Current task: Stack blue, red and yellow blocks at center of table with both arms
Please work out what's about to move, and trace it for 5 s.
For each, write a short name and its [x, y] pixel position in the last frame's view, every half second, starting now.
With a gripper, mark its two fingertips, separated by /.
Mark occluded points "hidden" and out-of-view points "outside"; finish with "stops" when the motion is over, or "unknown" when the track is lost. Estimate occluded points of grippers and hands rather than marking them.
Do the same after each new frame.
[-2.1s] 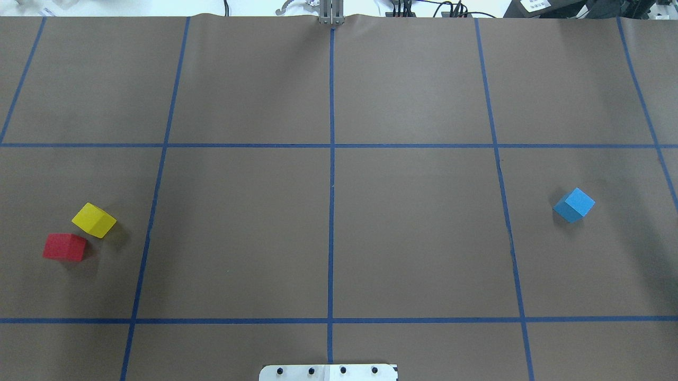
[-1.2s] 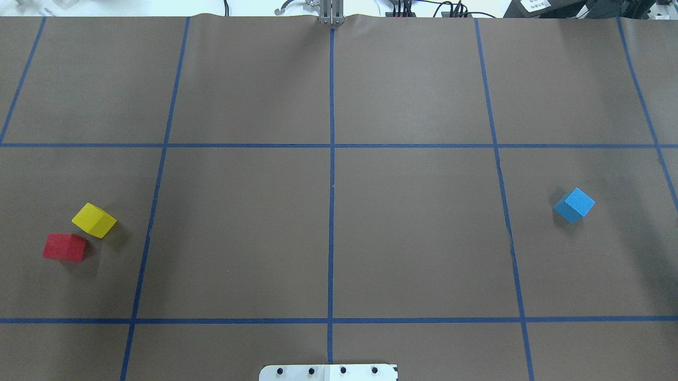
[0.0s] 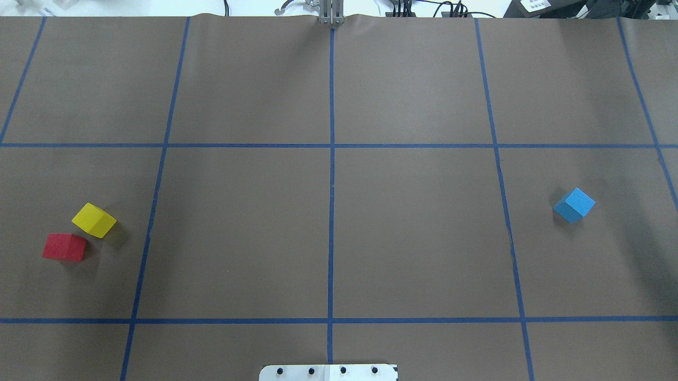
blue block: [574, 205] [574, 205] [574, 205] [574, 205] [574, 205] [570, 203] [565, 200] [557, 196] [477, 172] [371, 183] [336, 191]
robot's right gripper: outside [641, 183]/[671, 169] [598, 205]/[625, 186] [578, 216]/[603, 194] [566, 218]/[587, 197] [568, 218]/[587, 198] [568, 216]/[584, 198] [554, 202]/[568, 189] [476, 173]/[495, 166] [356, 181]/[378, 181] [324, 191]/[346, 193]

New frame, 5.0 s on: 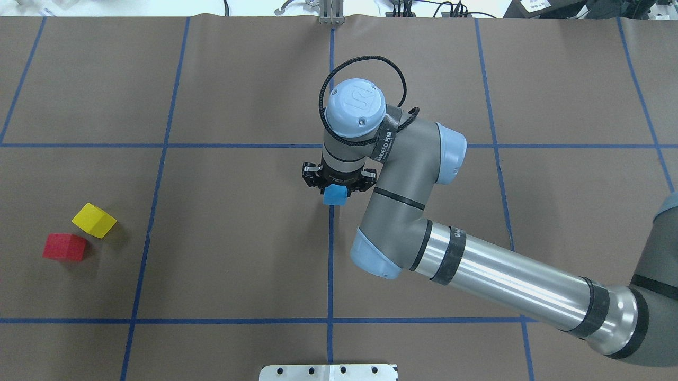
robot's left gripper: outside outside outside outside outside outside outside outside outside/[15, 189] [26, 238]/[68, 240] [40, 247]/[82, 249]
robot's right gripper: [325, 190]/[347, 192] [323, 192]/[345, 193] [324, 190]/[346, 191] [323, 189]/[344, 189] [323, 188]/[344, 189] [324, 189]/[345, 189] [322, 188]/[346, 188] [313, 183]/[352, 182] [352, 182]/[393, 183] [370, 184]/[410, 186] [376, 185]/[415, 187]

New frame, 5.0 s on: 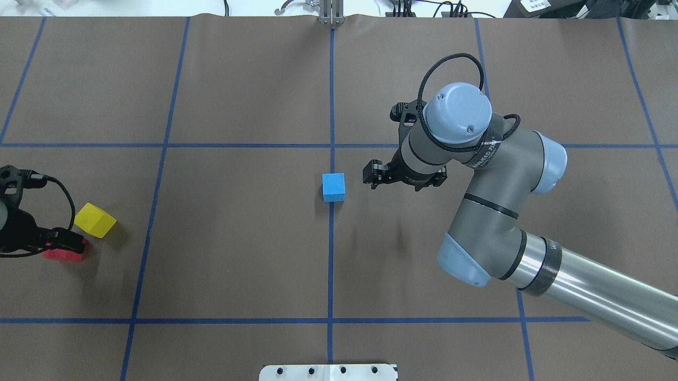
red block: [65, 248] [65, 248] [65, 248] [65, 248] [66, 248] [67, 248] [86, 242] [184, 208] [282, 174] [308, 173] [325, 176]
robot's left gripper: [39, 247]/[82, 249] [39, 248]/[81, 251] [39, 248]/[80, 252] [43, 249]/[81, 252] [49, 250]/[79, 252] [53, 251]/[76, 253] [65, 249]/[89, 249] [160, 217]/[185, 216] [272, 176]/[297, 176] [305, 167]/[329, 167] [314, 178]/[338, 179]
robot's right gripper: [375, 185]/[414, 187] [385, 188]/[425, 189] [387, 189]/[426, 190] [387, 189]/[427, 191] [388, 189]/[427, 190] [389, 187]/[428, 188] [401, 187]/[441, 189] [472, 183]/[512, 181] [557, 171]/[599, 165] [585, 168]/[626, 163] [590, 169]/[631, 164]

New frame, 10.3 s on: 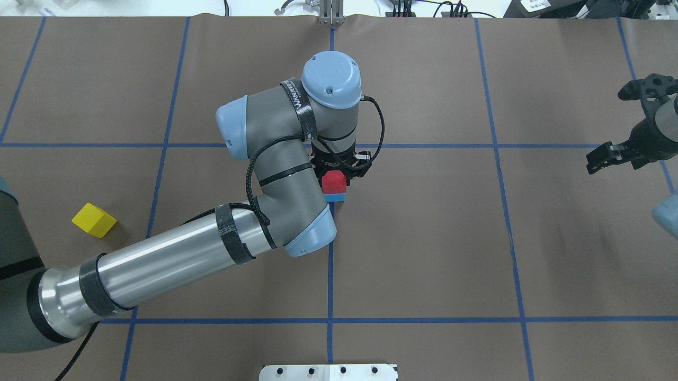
yellow block: [94, 220] [94, 220] [94, 220] [94, 220] [94, 220] [94, 220] [94, 220] [94, 220] [93, 220] [110, 221] [194, 184]
robot's left gripper: [323, 183]/[347, 182] [318, 183]/[348, 182] [314, 181]/[355, 180] [263, 175]/[307, 177] [135, 189]/[176, 201] [69, 191]/[100, 216] [71, 197]/[99, 221] [74, 203]/[103, 224] [77, 206]/[102, 224] [100, 212]/[116, 223] [182, 175]/[203, 179]

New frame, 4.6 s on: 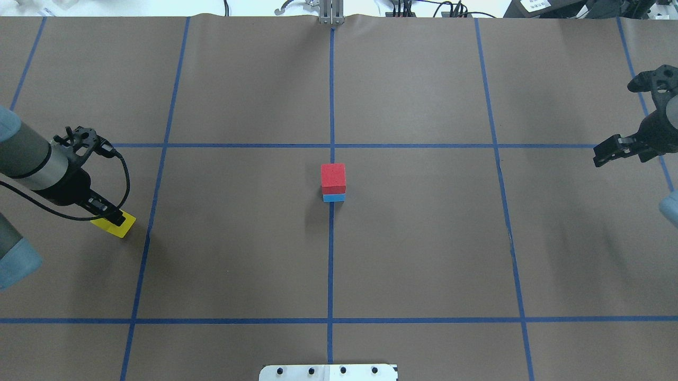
yellow block: [113, 221] [203, 180] [259, 172] [312, 167] [337, 165] stops
robot's left gripper: [106, 210]/[123, 220] [192, 171]/[215, 175] [285, 162]/[310, 160] [325, 164]/[350, 161] [323, 164]/[348, 161] stops

